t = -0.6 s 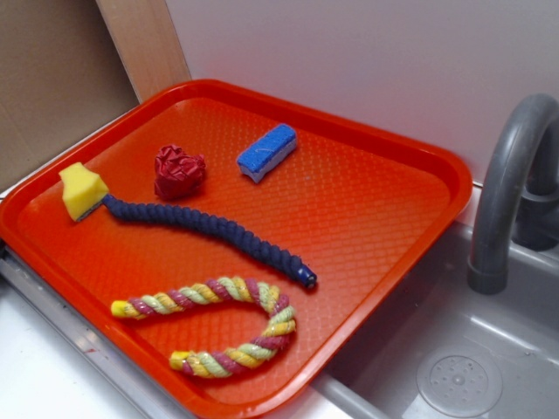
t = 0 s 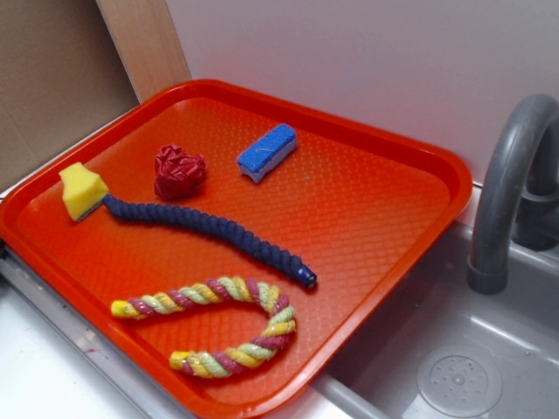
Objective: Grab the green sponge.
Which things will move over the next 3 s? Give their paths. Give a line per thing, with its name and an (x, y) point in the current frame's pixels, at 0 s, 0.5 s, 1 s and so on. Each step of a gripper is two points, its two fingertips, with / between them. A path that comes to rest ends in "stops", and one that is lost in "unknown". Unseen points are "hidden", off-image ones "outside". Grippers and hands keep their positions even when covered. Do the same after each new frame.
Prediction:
yellow sponge with green scouring pad: (83, 191) (83, 191) (83, 191) (81, 194) (78, 198) (72, 188) (69, 182)
robot's right gripper: outside outside outside/(40, 87) (20, 156)/(79, 133) (40, 195)/(99, 177) (62, 195)/(98, 185) (78, 127)/(106, 122)

